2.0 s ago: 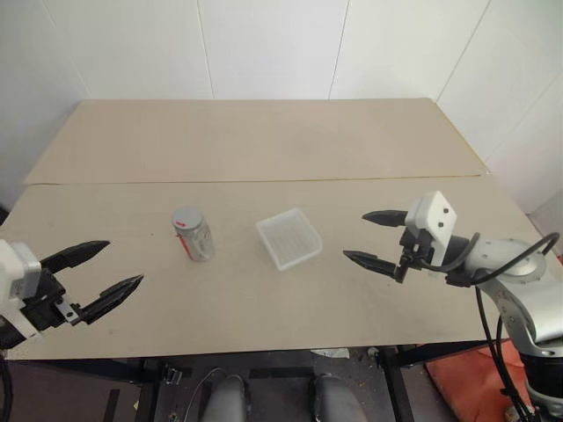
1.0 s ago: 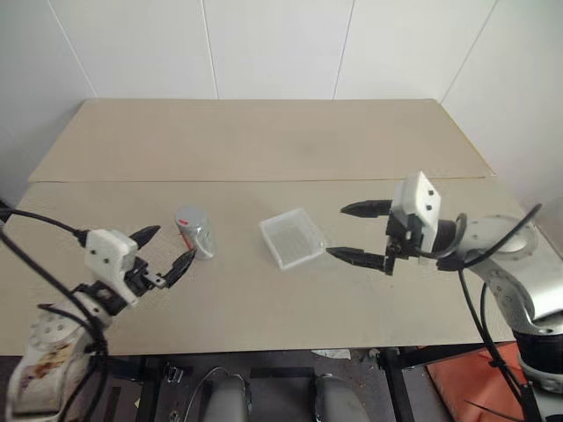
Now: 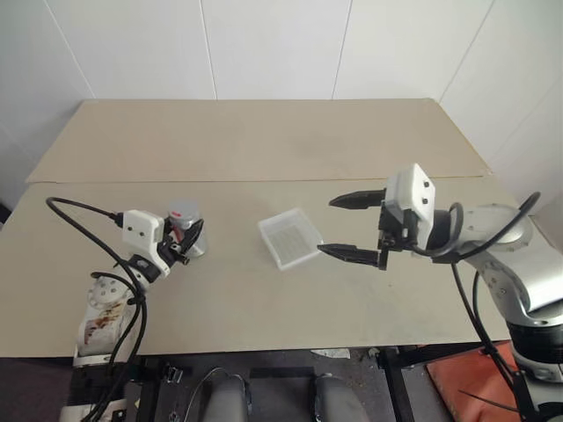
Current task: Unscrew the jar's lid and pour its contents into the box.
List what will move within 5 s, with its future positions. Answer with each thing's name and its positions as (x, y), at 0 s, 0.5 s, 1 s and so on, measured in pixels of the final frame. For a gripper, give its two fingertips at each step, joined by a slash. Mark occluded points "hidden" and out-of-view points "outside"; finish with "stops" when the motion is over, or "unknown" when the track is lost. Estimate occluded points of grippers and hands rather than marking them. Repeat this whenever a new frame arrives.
silver jar with red stripe: (189, 231) (209, 212) (264, 200) (267, 203) (267, 211) (267, 225) (260, 223) (252, 207) (255, 207) (261, 225) (255, 226)
gray lid with red mark: (183, 211) (203, 188) (259, 171) (263, 175) (264, 184) (266, 197) (259, 196) (250, 182) (252, 183) (260, 198) (253, 197)
left gripper: (175, 215)/(203, 219) (203, 192)/(227, 207) (259, 177)/(274, 200) (262, 179)/(279, 203) (266, 188)/(281, 213) (271, 201)/(280, 229) (264, 199)/(272, 229) (258, 184)/(266, 211) (260, 185)/(268, 212) (266, 202)/(274, 231) (259, 202)/(266, 232)
right gripper: (328, 203)/(317, 246) (317, 178)/(304, 224) (252, 149)/(231, 189) (255, 150)/(234, 185) (251, 163)/(243, 192) (250, 175)/(253, 209) (252, 174)/(258, 208) (255, 150)/(239, 191) (242, 157)/(223, 193) (235, 186)/(239, 218) (239, 180)/(254, 225)

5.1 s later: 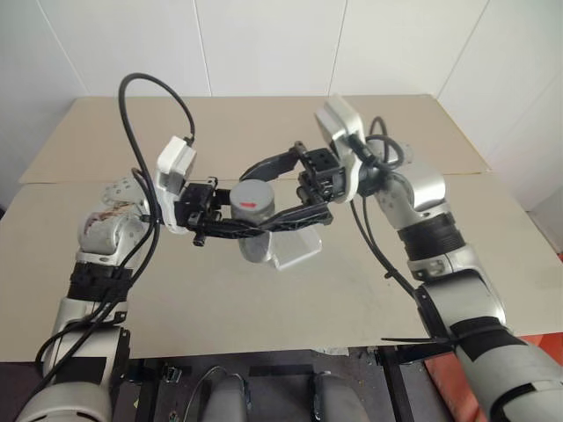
silver jar with red stripe: (254, 226) (245, 214) (240, 216) (232, 219) (240, 219) (244, 214) (241, 214) (238, 215) (239, 216) stops
gray lid with red mark: (252, 197) (241, 186) (236, 189) (229, 193) (236, 192) (240, 186) (238, 186) (235, 187) (236, 190) stops
left gripper: (258, 202)/(265, 232) (248, 190)/(258, 215) (243, 192)/(254, 219) (237, 195)/(247, 222) (244, 195)/(254, 222) (247, 191)/(257, 219) (245, 191)/(255, 218) (242, 192)/(252, 218) (243, 193)/(253, 221) stops
right gripper: (239, 179)/(257, 227) (235, 154)/(220, 199) (250, 159)/(236, 198) (275, 159)/(265, 196) (250, 158)/(240, 203) (223, 155)/(205, 198) (242, 156)/(226, 199) (272, 151)/(255, 192) (283, 161)/(269, 201) (246, 163)/(230, 206) (238, 168)/(221, 209)

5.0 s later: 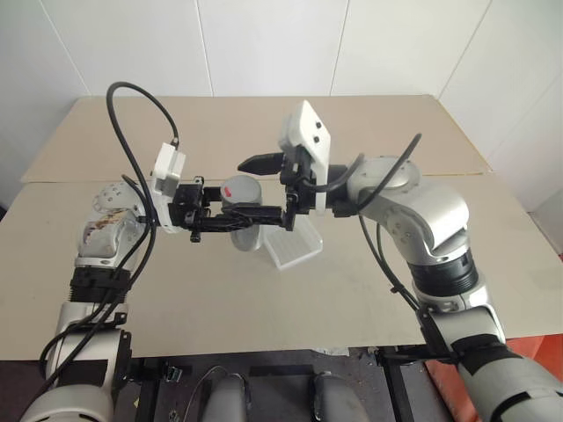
silver jar with red stripe: (244, 217) (242, 212) (241, 206) (239, 200) (258, 160) (291, 167) (289, 171) (263, 167) (251, 169) (293, 167) (296, 178)
gray lid with red mark: (240, 191) (275, 206) (318, 224) (362, 243) (366, 242) stops
left gripper: (247, 194)/(257, 222) (245, 190)/(256, 217) (242, 185)/(256, 210) (238, 180)/(255, 203) (258, 155)/(277, 156) (296, 175)/(309, 177) (293, 175)/(307, 175) (259, 163)/(280, 161) (242, 162)/(266, 166) (298, 174)/(312, 176) (299, 182)/(313, 185)
right gripper: (238, 168)/(221, 209) (273, 187)/(255, 219) (317, 210)/(299, 231) (362, 233)/(342, 244) (342, 212)/(323, 236) (338, 207)/(320, 234) (341, 203)/(322, 231) (343, 201)/(325, 230) (345, 199)/(326, 229) (344, 198)/(326, 229) (343, 194)/(324, 226)

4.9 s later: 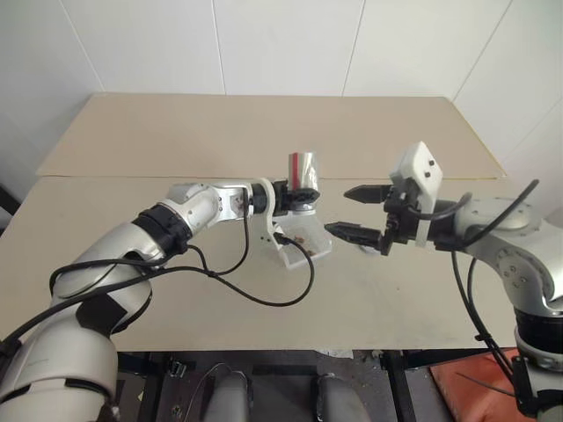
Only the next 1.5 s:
silver jar with red stripe: (303, 183) (269, 161) (248, 201) (245, 204)
left gripper: (308, 188)/(320, 194) (262, 156)/(283, 149) (236, 188)/(261, 192) (224, 195)/(266, 208)

